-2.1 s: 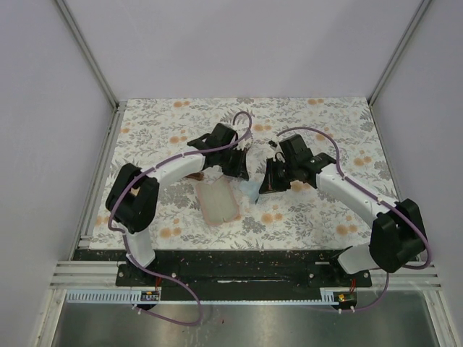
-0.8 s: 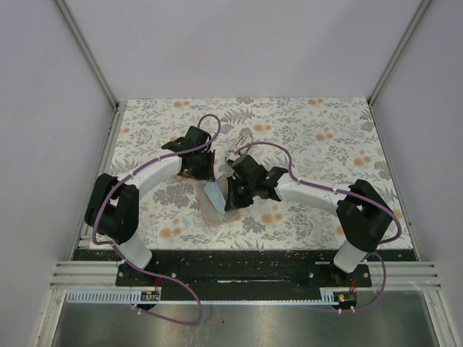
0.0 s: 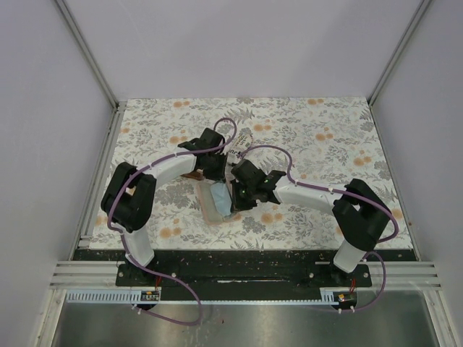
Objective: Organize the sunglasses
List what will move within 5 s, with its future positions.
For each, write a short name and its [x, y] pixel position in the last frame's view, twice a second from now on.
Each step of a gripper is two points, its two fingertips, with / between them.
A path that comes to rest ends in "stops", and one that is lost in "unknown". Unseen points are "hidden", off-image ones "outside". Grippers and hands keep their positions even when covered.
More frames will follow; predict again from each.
pink glasses case: [218, 201] [220, 200] [226, 199] stops
light blue cleaning cloth: [221, 199] [224, 199] [229, 200] stops
robot's left gripper: [224, 181]/[224, 181] [227, 181]/[227, 181] [234, 184]/[234, 184] [233, 178]/[242, 179] [210, 156]/[232, 155] [176, 180]/[192, 163] [179, 180]/[189, 163] [184, 174]/[186, 170] [180, 169]/[181, 168] [199, 171]/[199, 171] [172, 176]/[189, 159]
robot's right gripper: [232, 210]/[232, 210] [235, 211]/[235, 211] [241, 215]/[241, 215] [240, 215]/[246, 214] [242, 207]/[250, 207] [252, 200]/[261, 200] [258, 203]/[266, 203] [259, 206]/[267, 205] [254, 209]/[261, 209] [249, 207]/[255, 207] [255, 204]/[261, 204]

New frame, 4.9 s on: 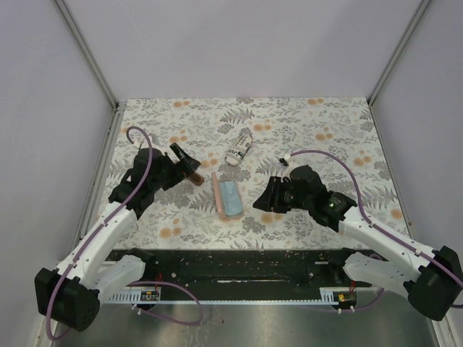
brown sunglasses: [189, 173] [189, 173] [189, 174] [186, 182] [202, 184] [242, 175] [252, 176] [256, 184] [256, 185] [256, 187] [261, 193]
robot's left gripper: [180, 175]/[198, 163] [173, 175]/[187, 158] [176, 184]/[188, 168] [179, 180]/[184, 173] [186, 184]/[194, 178] [244, 171]/[250, 168] [258, 168]/[259, 168] [263, 177]/[262, 178] [264, 178]/[262, 179] [264, 179]/[263, 181] [257, 168]/[262, 174]
robot's right gripper: [254, 204]/[260, 205] [261, 201]/[268, 202] [263, 201]/[270, 202] [264, 200]/[271, 201] [260, 203]/[266, 204] [260, 199]/[267, 199] [261, 183]/[269, 182] [258, 180]/[262, 177] [254, 184]/[255, 181] [254, 186]/[254, 184] [253, 190]/[253, 190]

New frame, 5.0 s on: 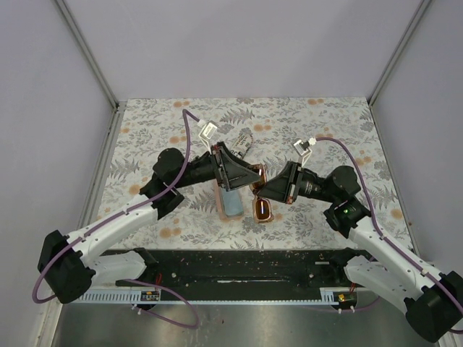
brown sunglasses: [261, 194] [255, 190] [274, 187] [283, 187] [285, 190] [286, 192] [285, 191] [283, 189] [265, 193] [245, 196] [233, 198]
robot's left gripper: [258, 169]/[262, 176] [224, 163]/[243, 161] [198, 174]/[220, 167] [193, 177]/[215, 170] [193, 178]/[215, 172] [198, 180]/[220, 175] [198, 180]/[220, 175] [196, 179]/[218, 174] [197, 184]/[218, 179] [195, 189]/[213, 182] [194, 191]/[209, 185]
robot's right gripper: [254, 190]/[254, 190] [253, 188]/[253, 188] [280, 183]/[280, 183] [286, 186]/[293, 183] [279, 182]/[288, 181] [281, 185]/[290, 185] [284, 188]/[285, 188] [282, 188]/[285, 188] [272, 189]/[274, 189] [238, 189]/[240, 188] [233, 197]/[235, 197]

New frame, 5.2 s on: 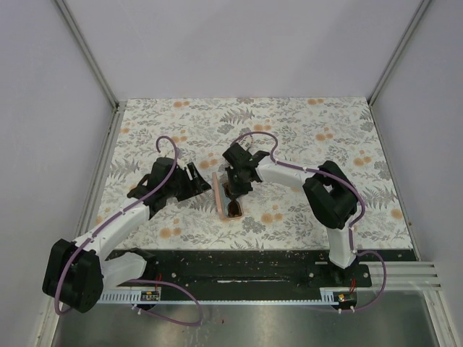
pink glasses case: [228, 197] [228, 197] [228, 197] [229, 197] [229, 197] [228, 197] [228, 197] [229, 197] [229, 197] [229, 197] [244, 194]
robot's left gripper: [197, 192]/[210, 186] [203, 193]/[211, 190] [207, 193]/[213, 190] [213, 193]/[215, 192] [216, 196]/[217, 195] [212, 189]/[215, 187] [214, 193]/[216, 191] [225, 190]/[225, 190] [220, 195]/[220, 195] [170, 187]/[192, 180] [161, 201]/[183, 193]
robot's right gripper: [232, 197]/[234, 197] [229, 196]/[235, 195] [247, 186]/[247, 186] [245, 197]/[245, 197] [242, 197]/[242, 197] [241, 197]/[241, 197] [241, 197]/[241, 197] [240, 197]/[240, 197] [241, 198]/[251, 199] [219, 196]/[242, 192] [221, 199]/[237, 195]

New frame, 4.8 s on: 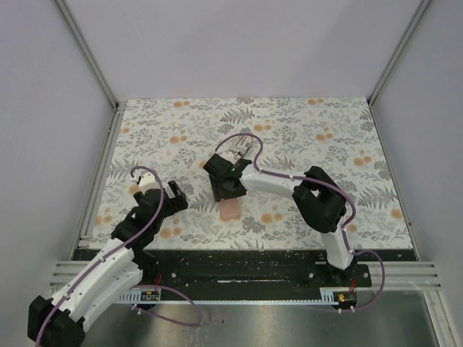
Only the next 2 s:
pink glasses case: [229, 197] [279, 186] [295, 183] stops
robot's right gripper: [221, 199]/[236, 195] [272, 185]/[289, 187] [288, 177]/[310, 183] [315, 169]/[338, 178] [322, 180]/[344, 190]

